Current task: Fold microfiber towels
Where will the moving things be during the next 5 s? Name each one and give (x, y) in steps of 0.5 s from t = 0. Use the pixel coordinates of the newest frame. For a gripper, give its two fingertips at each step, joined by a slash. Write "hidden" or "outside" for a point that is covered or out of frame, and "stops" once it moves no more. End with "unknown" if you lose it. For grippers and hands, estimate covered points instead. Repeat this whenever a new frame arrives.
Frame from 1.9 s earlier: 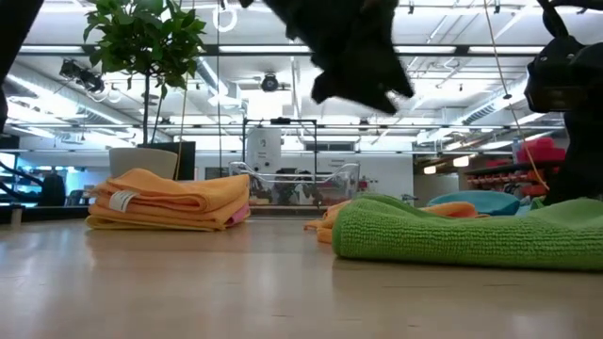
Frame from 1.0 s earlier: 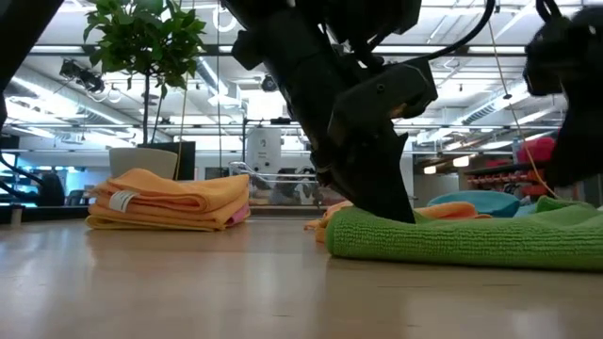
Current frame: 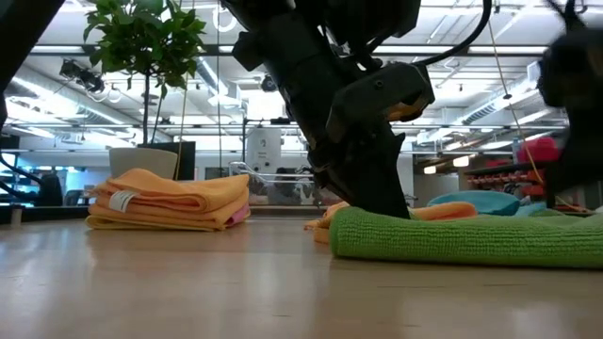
green microfiber towel: (474, 237) (474, 237) (475, 237) (478, 238) (481, 238) (481, 238) (482, 237) (482, 236) (482, 236) (485, 234) (497, 189)
robot's left gripper: (402, 239)/(403, 239) (403, 237)/(403, 237) (402, 237)/(404, 236) (402, 236)/(404, 236) (406, 235)/(406, 235) (410, 215)/(416, 212) outside outside outside outside outside
robot's right gripper: (549, 205)/(549, 206) outside outside outside outside outside outside outside outside outside outside

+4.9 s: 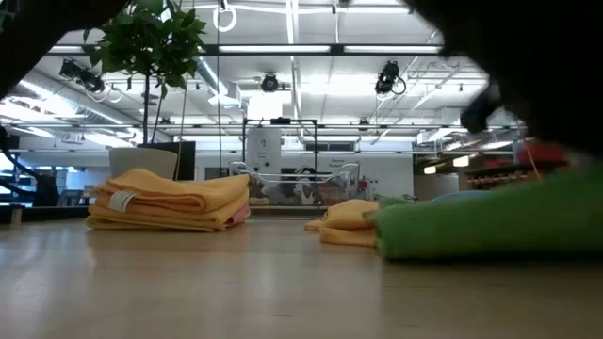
green microfiber towel: (504, 219) (471, 66) (254, 52) (210, 62) (215, 107) (197, 131) (179, 156) (164, 176) stops
robot's left gripper: outside outside outside (257, 2)/(257, 1) (234, 50)/(235, 48) (201, 114)/(202, 113) (174, 164)/(175, 163) (168, 166)/(184, 148) (196, 116)/(198, 105) (251, 147)/(242, 146) (245, 164)/(237, 160)
robot's right gripper: outside outside outside outside (557, 36)/(557, 37) (489, 65)/(489, 65) (478, 72)/(478, 72) (486, 76)/(486, 76) (493, 77)/(493, 77) (493, 77)/(493, 77) (501, 72)/(501, 72)

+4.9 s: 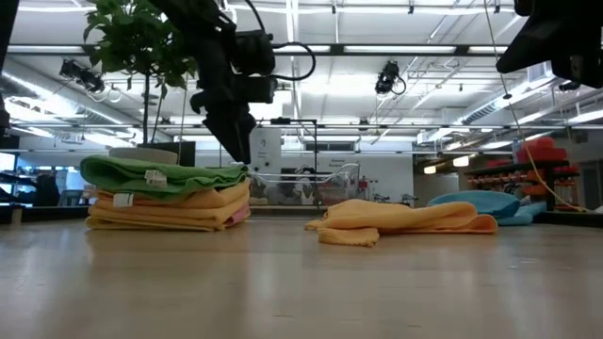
green microfiber towel: (164, 176) (164, 176) (163, 176) (166, 176) (175, 177) (183, 177) (185, 176) (185, 176) (185, 176) (185, 176) (185, 170)
robot's left gripper: (248, 163)/(239, 160) (238, 177)/(228, 172) (234, 176)/(229, 175) (228, 176)/(228, 176) (241, 167)/(240, 167) (240, 157)/(240, 157) (237, 160)/(236, 160) (235, 159)/(234, 159) (214, 159)/(214, 159) (227, 160)/(226, 160) (204, 138)/(203, 138)
robot's right gripper: (499, 73)/(499, 73) (502, 73)/(502, 73) (501, 73)/(501, 73) (501, 73)/(501, 73) (501, 73)/(501, 73) (501, 73)/(501, 73) (501, 76)/(501, 76) (498, 75)/(498, 75) (495, 74)/(495, 74) (486, 74)/(486, 74) (334, 106)/(343, 122)

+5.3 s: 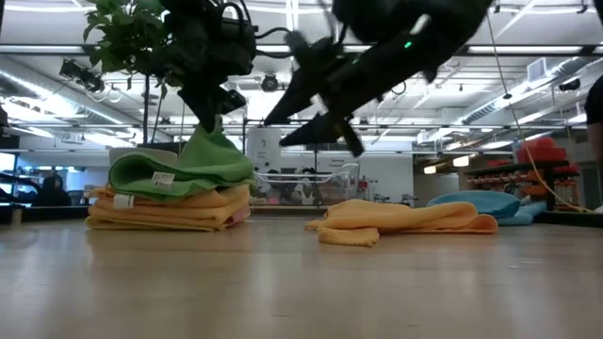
green microfiber towel: (186, 167) (186, 167) (186, 167) (178, 164) (163, 162) (164, 171) (167, 174) (170, 176) stops
robot's left gripper: (211, 131)/(211, 131) (214, 132)/(214, 132) (223, 133)/(223, 133) (222, 134)/(221, 133) (209, 133)/(208, 133) (235, 143)/(234, 142) (238, 159)/(234, 157) (233, 149)/(221, 143) (170, 124)/(162, 112) (141, 170)/(140, 169) (165, 153)/(165, 153)
robot's right gripper: (270, 121)/(286, 140) (241, 147)/(257, 172) (234, 153)/(247, 173) (225, 128)/(226, 129) (174, 127)/(175, 127) (188, 145)/(189, 145) (199, 155)/(203, 158) (233, 148)/(255, 161) (227, 138)/(228, 139) (237, 177)/(238, 178) (238, 155)/(238, 155)

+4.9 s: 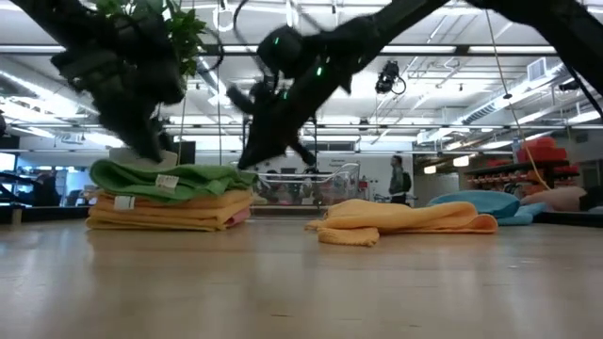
blue microfiber towel: (485, 207) (485, 207) (485, 207) (485, 207) (483, 204) (447, 163) (437, 125) stops
robot's left gripper: (151, 166)/(151, 166) (225, 104)/(224, 102) (247, 111)/(237, 96) (249, 115)/(239, 91) (248, 116)/(238, 93) (272, 61)/(255, 43) (366, 12)/outside (387, 84)/(398, 77) (395, 132)/(419, 137) (428, 125)/(452, 132) (439, 131)/(461, 138)
robot's right gripper: (238, 170)/(238, 170) (348, 112)/(350, 113) (433, 169)/(454, 172) (453, 205)/(472, 202) (466, 200)/(467, 200) (421, 57)/(421, 57) outside outside outside stops

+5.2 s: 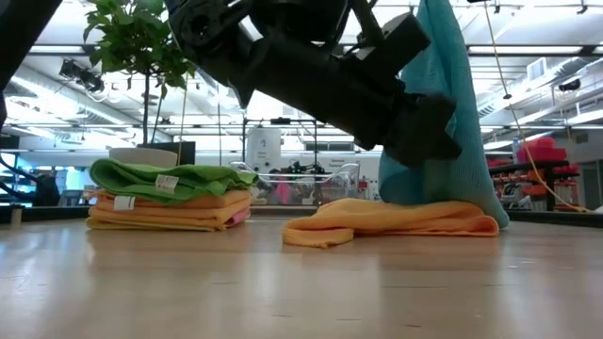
blue microfiber towel: (438, 129) (440, 122) (418, 109) (383, 98) (334, 114) (306, 140) (301, 117) (315, 94) (349, 89) (383, 83) (403, 80)
robot's left gripper: (440, 142)/(458, 149) (449, 134)/(450, 134) outside outside outside outside outside outside outside outside outside

